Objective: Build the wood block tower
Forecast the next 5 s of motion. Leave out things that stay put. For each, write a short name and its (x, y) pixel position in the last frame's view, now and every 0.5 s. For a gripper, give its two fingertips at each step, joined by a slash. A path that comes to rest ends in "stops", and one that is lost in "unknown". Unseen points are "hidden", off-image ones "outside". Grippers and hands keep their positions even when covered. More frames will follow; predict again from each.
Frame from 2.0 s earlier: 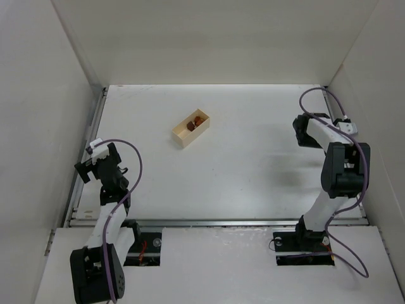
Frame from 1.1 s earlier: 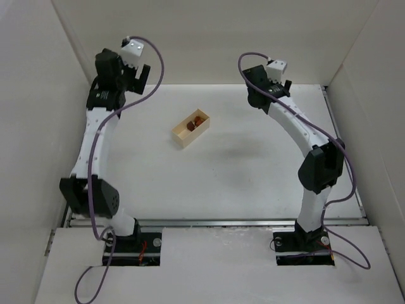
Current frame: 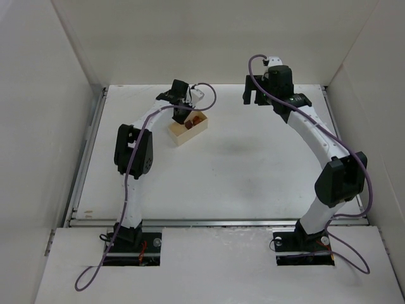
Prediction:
open light wooden box: (188, 128) (182, 122) (175, 122) (173, 125) (173, 127) (173, 126) (171, 125) (181, 120) (189, 122) (191, 130) (187, 131)
reddish-brown wood block: (198, 121) (192, 113) hidden hidden hidden hidden hidden (227, 154) (241, 182) (263, 222) (264, 222)
dark brown wood cube: (189, 125) (185, 118) hidden hidden hidden hidden hidden hidden hidden hidden (184, 141)
tan rectangular wood block: (192, 125) hidden hidden hidden hidden hidden hidden hidden hidden hidden (189, 134)
robot's left gripper: (180, 120)/(182, 122) (174, 115)/(175, 116) (168, 119)/(169, 120) (175, 116)/(189, 131) (161, 118)/(180, 128) (161, 123)/(178, 130) (162, 124)/(175, 129) (171, 124)/(174, 128) (176, 121)/(177, 122) (177, 129)/(178, 130) (174, 132)/(175, 133)
robot's right gripper: (244, 96)/(265, 95) (247, 97)/(267, 96) (252, 105)/(273, 105) (254, 106)/(276, 106) (250, 109)/(271, 109) (248, 109)/(269, 109) (247, 109)/(267, 109) (246, 110)/(266, 110) (249, 114)/(270, 114) (249, 126)/(270, 127) (251, 152)/(273, 156)

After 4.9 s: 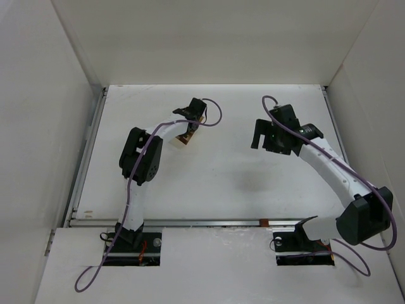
robot's left gripper: (173, 131)/(175, 133) (171, 134)/(173, 136) (169, 137)/(172, 138) (169, 137)/(172, 138) (170, 136)/(172, 138) (169, 136)/(172, 138) (169, 136)/(172, 138) (169, 136)/(172, 137) (169, 135)/(172, 137) (168, 134)/(176, 139) (163, 114)/(178, 121)
robot's right gripper: (252, 147)/(273, 151) (253, 187)/(275, 192) (255, 212)/(273, 217) (248, 220)/(265, 225) (242, 222)/(264, 226) (244, 215)/(265, 223) (248, 209)/(268, 221) (241, 211)/(262, 209) (248, 212)/(271, 218) (246, 204)/(268, 213) (248, 184)/(270, 195)

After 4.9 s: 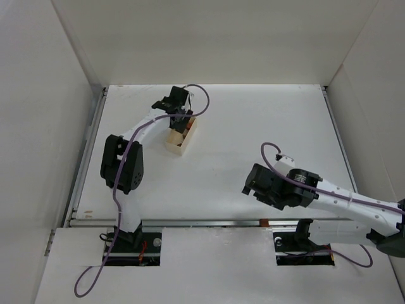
reddish-brown wood block: (264, 222) (264, 222) (264, 222) (264, 222) (264, 222) (264, 222) (264, 222) hidden hidden hidden (251, 224)
robot's left gripper: (162, 121)/(177, 129) (196, 116)/(208, 131) (245, 167)/(244, 187) (265, 185)/(265, 207) (273, 199)/(273, 220) (274, 199)/(275, 221) (270, 199)/(271, 221) (264, 200)/(264, 219) (257, 199)/(258, 218) (252, 196)/(254, 216) (215, 159)/(225, 177)
robot's right gripper: (246, 189)/(268, 199) (267, 144)/(285, 161) (281, 130)/(298, 149) (290, 138)/(305, 157) (286, 143)/(303, 160) (285, 145)/(302, 162) (285, 146)/(303, 163) (286, 146)/(304, 163) (285, 147)/(303, 163) (274, 152)/(294, 166) (256, 169)/(277, 180)

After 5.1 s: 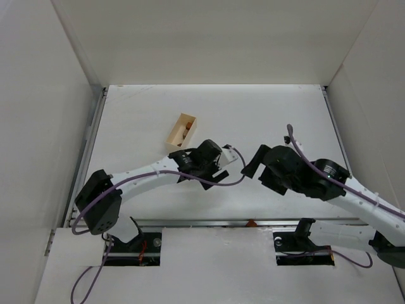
reddish-brown wood block: (251, 224) (251, 224) (251, 224) (251, 224) (251, 224) (251, 224) (252, 224) (251, 222) (243, 207) (240, 165) (251, 151)
robot's left gripper: (200, 163)/(211, 180) (185, 160)/(196, 177) (182, 147)/(195, 162) (172, 146)/(187, 158) (172, 147)/(188, 159) (172, 147)/(188, 159) (173, 147)/(188, 158) (173, 147)/(188, 158) (172, 147)/(188, 158) (161, 135)/(179, 145) (164, 131)/(176, 136)
robot's right gripper: (244, 173)/(265, 184) (227, 177)/(244, 190) (235, 188)/(258, 196) (249, 219)/(272, 224) (242, 221)/(263, 224) (242, 223)/(261, 224) (246, 225)/(258, 225) (246, 224)/(256, 224) (240, 213)/(250, 213) (238, 157)/(247, 158) (248, 150)/(257, 152)

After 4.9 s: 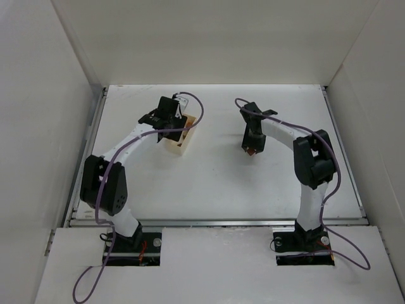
open light wooden box: (181, 134) (181, 134) (178, 131) (164, 129) (162, 132) (164, 136) (164, 136) (164, 136) (163, 136) (165, 133) (163, 127)
orange-brown wood cube: (189, 125) (189, 125) (182, 120) hidden hidden hidden hidden hidden hidden hidden (210, 144)
dark brown wood cube: (179, 146) (179, 146) (177, 141) hidden hidden hidden hidden hidden hidden hidden (185, 158)
robot's left gripper: (164, 131)/(176, 135) (165, 131)/(175, 134) (168, 129)/(169, 129) (151, 127)/(152, 128) (162, 126)/(167, 134) (164, 123)/(181, 136) (145, 104)/(168, 109) (152, 126)/(172, 132) (155, 131)/(169, 135) (158, 129)/(171, 137) (159, 126)/(168, 135)
robot's right gripper: (248, 151)/(256, 152) (244, 146)/(261, 149) (243, 143)/(261, 145) (245, 140)/(264, 144) (248, 145)/(266, 148) (247, 145)/(266, 149) (247, 145)/(266, 149) (248, 147)/(266, 150) stops

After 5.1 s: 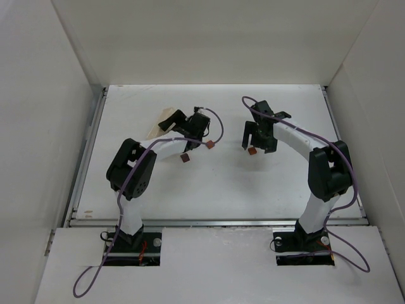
open light wooden box: (161, 125) (154, 132) (154, 131) (155, 132) (160, 136) (151, 137) stops
robot's left gripper: (160, 125)/(170, 134) (144, 132)/(158, 135) (145, 129)/(158, 130) (146, 130)/(159, 130) (152, 139)/(160, 135) (144, 144)/(157, 137) (122, 126)/(142, 124) (181, 119)/(197, 129) (185, 136)/(199, 145) (190, 140)/(195, 143) (194, 138)/(199, 142)
robot's right gripper: (246, 149)/(265, 152) (240, 151)/(259, 154) (234, 149)/(253, 151) (234, 150)/(253, 152) (234, 150)/(253, 152) (234, 150)/(253, 152) (234, 151)/(252, 152) (237, 141)/(255, 144) (248, 141)/(266, 146) (248, 141)/(266, 147) (252, 140)/(270, 146)

